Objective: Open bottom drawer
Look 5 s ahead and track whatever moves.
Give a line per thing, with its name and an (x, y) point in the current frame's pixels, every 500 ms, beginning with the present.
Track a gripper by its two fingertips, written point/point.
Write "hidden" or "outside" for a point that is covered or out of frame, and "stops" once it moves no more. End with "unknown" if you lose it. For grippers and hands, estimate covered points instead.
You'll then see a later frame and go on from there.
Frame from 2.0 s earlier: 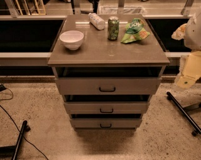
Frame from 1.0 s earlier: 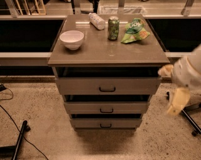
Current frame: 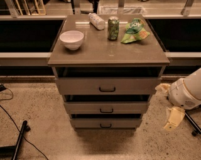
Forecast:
robot gripper: (156, 88)/(164, 129) (154, 95)/(159, 135) (154, 107)/(154, 149) (150, 104)/(150, 144) (136, 108)/(139, 143) (130, 114)/(133, 149) (126, 119)/(130, 152) (124, 118)/(126, 149) (123, 118)/(124, 148) (120, 118)/(123, 146) (119, 118)/(123, 145)

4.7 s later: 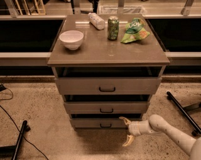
robot gripper: (119, 118)/(123, 146) (119, 119)/(123, 145) (119, 118)/(122, 143) (122, 115)/(122, 139) (124, 115)/(124, 136) (125, 117)/(125, 135) (125, 122)/(126, 134) (125, 124)/(125, 138) (123, 130)/(124, 145) (122, 131)/(124, 149) (122, 122)/(125, 150)

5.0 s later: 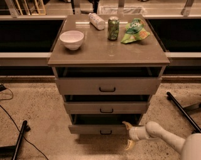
grey drawer with black handle: (106, 125) (106, 125) (106, 125) (106, 126) (106, 130) (106, 134) stops
robot gripper: (122, 122)/(125, 150) (122, 122)/(124, 145) (122, 121)/(123, 140) (123, 125)/(123, 137) (124, 133)/(124, 141) (125, 141)/(126, 148) (123, 140)/(125, 148) (121, 136)/(123, 144) (119, 132)/(119, 135) (119, 137)/(120, 139) (120, 141)/(121, 143)

